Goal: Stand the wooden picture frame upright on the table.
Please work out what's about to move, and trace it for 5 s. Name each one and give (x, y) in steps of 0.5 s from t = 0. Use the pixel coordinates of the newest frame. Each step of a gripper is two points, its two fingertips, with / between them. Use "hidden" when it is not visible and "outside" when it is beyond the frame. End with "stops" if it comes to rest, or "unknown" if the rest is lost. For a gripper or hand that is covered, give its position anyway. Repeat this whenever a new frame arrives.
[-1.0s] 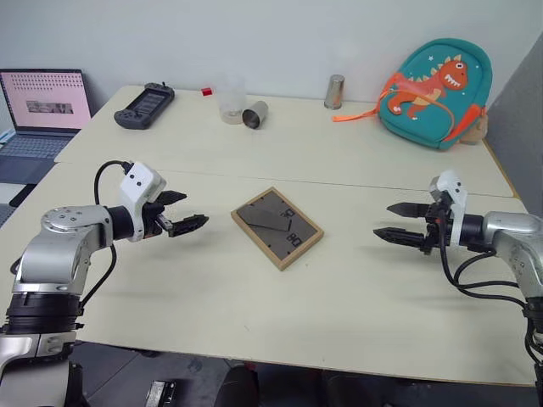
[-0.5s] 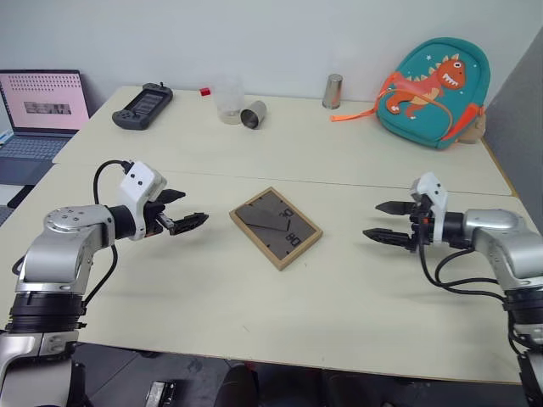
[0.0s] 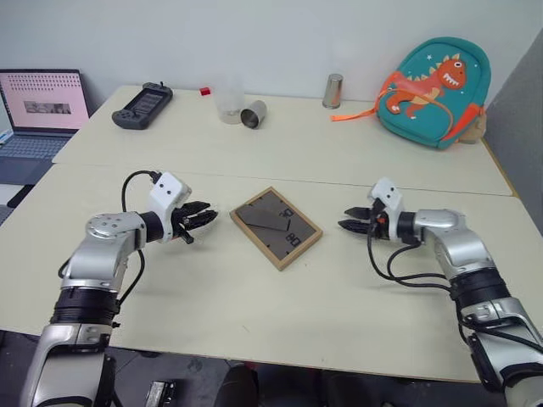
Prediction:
wooden picture frame: (277, 228) (279, 231) (271, 239) (283, 241) (304, 243) (310, 243) (308, 243) (307, 243) (300, 244) (282, 244) (283, 236)
left gripper: (218, 213)/(210, 204) (235, 217)/(233, 215) (243, 214)/(241, 212) (253, 228)/(251, 226) (273, 239)/(272, 238) (268, 241)/(265, 239) (249, 240)/(245, 240) (249, 237)/(243, 240) (275, 244)/(271, 248) (284, 254)/(277, 256) (281, 249)/(277, 252)
right gripper: (338, 223)/(344, 212) (316, 230)/(318, 228) (309, 244)/(311, 242) (320, 244)/(321, 242) (333, 246)/(335, 245) (343, 244)/(345, 243) (350, 240)/(352, 238) (350, 238)/(352, 237) (328, 246)/(330, 243) (311, 245)/(312, 242) (317, 244)/(319, 242)

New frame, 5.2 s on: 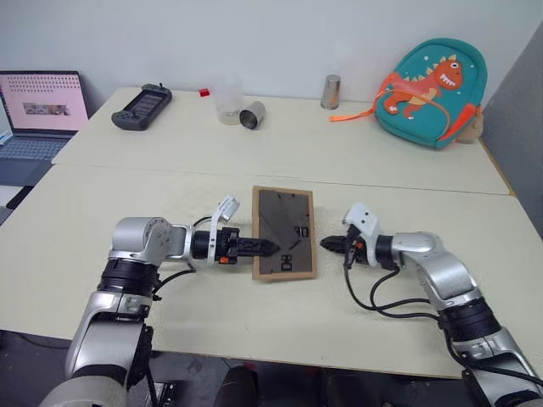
wooden picture frame: (284, 233) (276, 214) (279, 214) (279, 214) (281, 214) (284, 216) (289, 221) (296, 221) (305, 214) (312, 204) (307, 181)
left gripper: (279, 248)/(277, 250) (272, 231)/(270, 235) (276, 231)/(273, 234) (277, 231)/(274, 234) (278, 231)/(276, 235) (281, 233)/(279, 236) (283, 237)/(280, 240) (280, 234)/(276, 237) (271, 220)/(265, 223) (263, 209)/(252, 208) (260, 213)/(233, 193)
right gripper: (320, 243)/(322, 242) (317, 225)/(325, 207) (280, 218)/(292, 192) (275, 221)/(286, 195) (285, 225)/(295, 197) (302, 216)/(314, 194) (308, 196)/(313, 208) (314, 186)/(315, 216) (322, 189)/(323, 212) (325, 195)/(327, 207) (308, 205)/(316, 196)

